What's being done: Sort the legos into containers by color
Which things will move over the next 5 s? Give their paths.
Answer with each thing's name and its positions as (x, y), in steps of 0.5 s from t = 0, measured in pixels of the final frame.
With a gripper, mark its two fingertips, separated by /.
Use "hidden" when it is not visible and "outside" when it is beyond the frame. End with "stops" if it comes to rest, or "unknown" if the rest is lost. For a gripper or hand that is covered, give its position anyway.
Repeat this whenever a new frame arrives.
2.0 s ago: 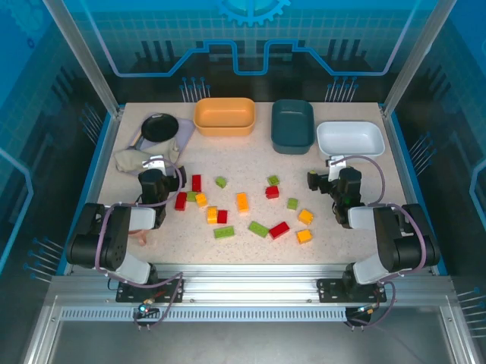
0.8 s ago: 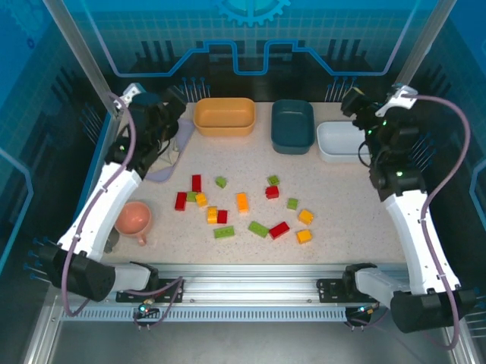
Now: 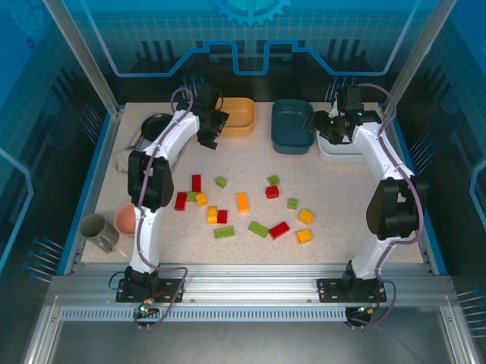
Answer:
orange container: (225, 117) (225, 118) (233, 120) (233, 128) (229, 139) (226, 148) stops
dark teal container: (293, 127) (293, 127) (293, 127) (293, 127) (293, 127) (293, 127) (285, 134) (273, 145) stops
white container: (351, 141) (351, 141) (351, 141) (351, 141) (351, 141) (351, 141) (351, 141) (351, 141) (351, 141) (345, 140) (333, 151)
robot's left gripper: (215, 144)/(223, 125) (222, 142)/(225, 130) (221, 138)/(221, 138) (214, 146)/(215, 145) (204, 150)/(206, 149) (196, 148)/(207, 148) (207, 137)/(218, 135) (212, 140)/(223, 137) (241, 142)/(257, 134) (242, 149)/(257, 142) (229, 147)/(245, 139)
robot's right gripper: (308, 127)/(321, 134) (304, 125)/(317, 132) (311, 126)/(324, 132) (312, 126)/(324, 131) (288, 128)/(300, 131) (276, 134)/(284, 137) (270, 145)/(276, 146) (270, 151)/(278, 153) (344, 149)/(352, 162) (343, 158)/(345, 161) (349, 166)/(350, 166)

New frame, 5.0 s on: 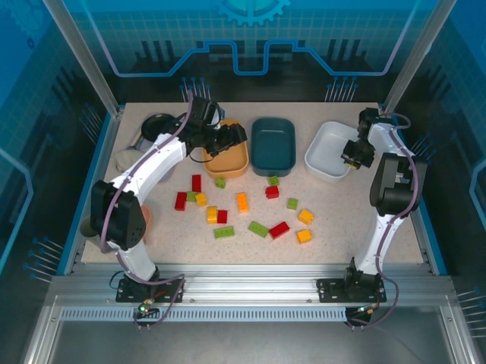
orange container: (225, 148) (215, 148) stops
dark teal container: (273, 146) (260, 146) stops
white container: (333, 151) (306, 146) (302, 147) stops
yellow square lego: (305, 217) (305, 217) (305, 217) (305, 217) (305, 208) (303, 165) (299, 150) (299, 155) stops
robot's left gripper: (228, 147)/(244, 139) (216, 157)/(233, 149) (216, 163)/(233, 155) (225, 195)/(245, 189) (226, 197)/(246, 191) (237, 178)/(257, 171) (236, 162)/(255, 151) (180, 194)/(198, 178) (169, 214)/(189, 206) (170, 209)/(189, 206) (176, 206)/(186, 205)
robot's right gripper: (348, 166)/(349, 166) (325, 153)/(326, 153) (323, 157)/(338, 160) (303, 214)/(325, 223) (298, 213)/(312, 220) (300, 174)/(309, 177) (293, 152)/(304, 156) (274, 143)/(293, 144) (229, 194)/(243, 187) (225, 195)/(240, 189) (226, 195)/(240, 189)

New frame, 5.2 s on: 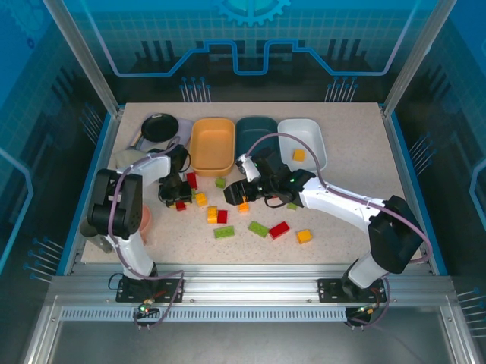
long red lego: (180, 202) (192, 168) (211, 149) (214, 154) (214, 154) hidden hidden hidden (214, 154) stops
green square lego: (292, 203) (292, 203) (292, 203) (292, 203) hidden hidden hidden hidden (260, 154) hidden (260, 154)
robot's left gripper: (177, 206)/(185, 205) (189, 174)/(198, 171) (208, 155)/(217, 152) (206, 153)/(225, 146) (214, 176)/(235, 163) (209, 187)/(229, 174) (206, 165)/(226, 149) (205, 164)/(225, 149) (188, 180)/(209, 165) (182, 186)/(200, 178) (185, 188)/(200, 183)
robot's right gripper: (226, 195)/(240, 190) (239, 168)/(255, 167) (255, 162)/(272, 164) (283, 192)/(301, 194) (287, 206)/(301, 207) (290, 205)/(298, 205) (256, 151)/(263, 151) (254, 157)/(265, 157) (254, 140)/(270, 140) (243, 176)/(258, 173) (238, 182)/(253, 178)

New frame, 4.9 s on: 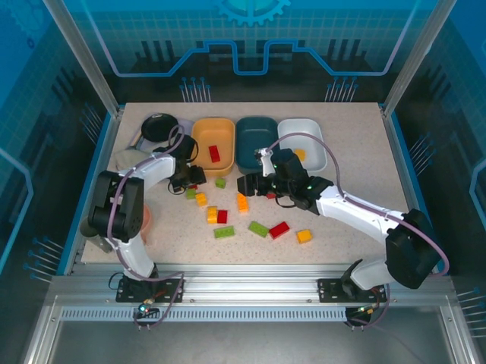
yellow square lego: (304, 236) (304, 236) (304, 236) (304, 236) (304, 236) (304, 236) (302, 235) (301, 235) (307, 192) (311, 162) (309, 164)
long red lego: (191, 180) hidden hidden (195, 147) (198, 160) hidden (198, 161) (198, 161) hidden hidden hidden
robot's left gripper: (184, 187)/(200, 183) (187, 185)/(194, 183) (175, 165)/(183, 162) (197, 155)/(204, 153) (196, 160)/(215, 157) (227, 172)/(248, 169) (238, 206)/(258, 207) (241, 207)/(262, 209) (244, 199)/(265, 199) (248, 160)/(269, 153) (245, 164)/(267, 158)
robot's right gripper: (238, 183)/(253, 179) (239, 182)/(254, 179) (238, 170)/(253, 167) (250, 153)/(266, 153) (271, 175)/(288, 177) (307, 224)/(323, 238) (302, 228)/(313, 246) (299, 228)/(307, 241) (306, 196)/(311, 203) (307, 152)/(314, 155) (301, 160)/(315, 165)

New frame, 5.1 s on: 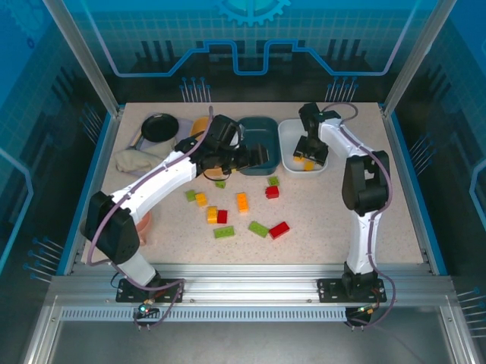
green square lego: (191, 196) (191, 196) (191, 196) (191, 196) (203, 171) (221, 162) (243, 164) (251, 165) (251, 165) hidden hidden
robot's left gripper: (242, 166)/(264, 159) (190, 190)/(210, 177) (180, 200)/(195, 187) (186, 200)/(195, 193) (185, 187)/(192, 182) (243, 148)/(251, 146) (248, 163)/(258, 161) (246, 154)/(267, 149) (220, 151)/(242, 142) (185, 209)/(208, 197) (183, 211)/(205, 197)
robot's right gripper: (301, 158)/(315, 163) (256, 169)/(272, 167) (229, 193)/(244, 186) (225, 188)/(240, 182) (235, 174)/(251, 171) (275, 140)/(292, 145) (281, 147)/(298, 153) (285, 154)/(303, 158) (271, 173)/(290, 171) (232, 200)/(250, 195) (237, 205)/(250, 201)

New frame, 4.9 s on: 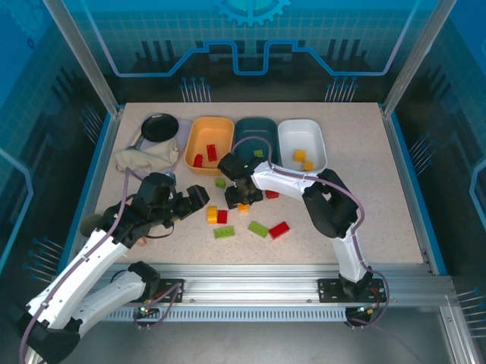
long orange-yellow lego: (242, 202) (246, 199) (298, 138) (299, 142) (299, 144) (299, 144) (299, 144) (299, 144) (299, 144) (299, 144) hidden
small red lego: (222, 217) (222, 217) (222, 217) (222, 217) (222, 217) (222, 217) (222, 217) (222, 217) (222, 217) (217, 181) (216, 153)
robot's left gripper: (183, 211)/(205, 197) (187, 209)/(209, 195) (227, 166)/(249, 154) (245, 155)/(266, 145) (230, 172)/(252, 163) (223, 203)/(246, 201) (221, 205)/(243, 204) (214, 213)/(235, 212) (217, 218)/(228, 218) (215, 188)/(224, 187) (209, 148)/(217, 146)
robot's right gripper: (234, 204)/(251, 199) (243, 201)/(251, 199) (292, 137)/(300, 138) (292, 145)/(302, 146) (287, 129)/(305, 130) (271, 208)/(287, 204) (271, 208)/(286, 204) (265, 205)/(281, 202) (259, 206)/(273, 203) (259, 189)/(273, 187) (248, 150)/(262, 152)

